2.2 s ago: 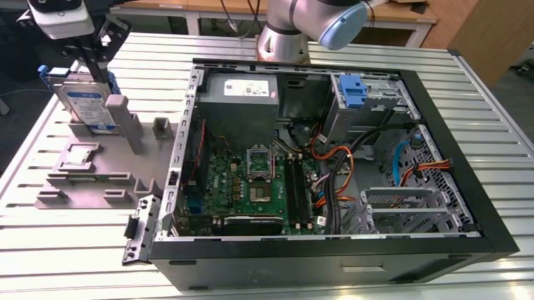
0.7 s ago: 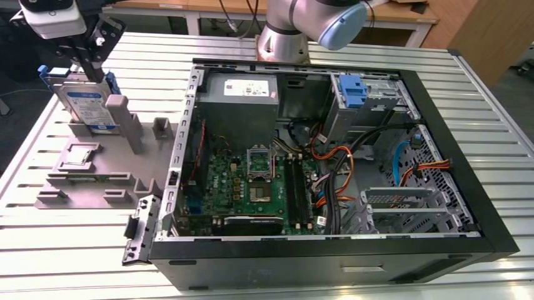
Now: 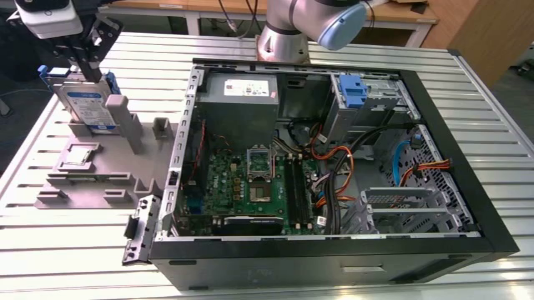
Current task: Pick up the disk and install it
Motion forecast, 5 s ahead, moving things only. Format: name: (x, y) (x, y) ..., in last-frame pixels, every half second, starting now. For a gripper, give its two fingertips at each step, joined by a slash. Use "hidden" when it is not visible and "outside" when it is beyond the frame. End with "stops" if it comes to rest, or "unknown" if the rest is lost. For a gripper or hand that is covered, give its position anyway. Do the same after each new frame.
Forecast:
black robot gripper: (92, 82)/(98, 82) (90, 82)/(96, 82) (88, 82)/(94, 82) (86, 82)/(92, 81) (85, 82)/(90, 81) (83, 82)/(89, 81) (81, 82)/(87, 81) (79, 82)/(85, 81) (78, 82)/(84, 81) stops

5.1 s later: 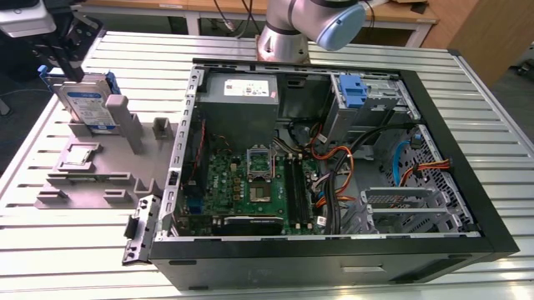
black robot gripper: (74, 82)/(80, 81) (72, 82)/(78, 81) (71, 82)/(77, 81) (69, 82)/(75, 81) (67, 82)/(73, 81) (66, 82)/(71, 81) stops

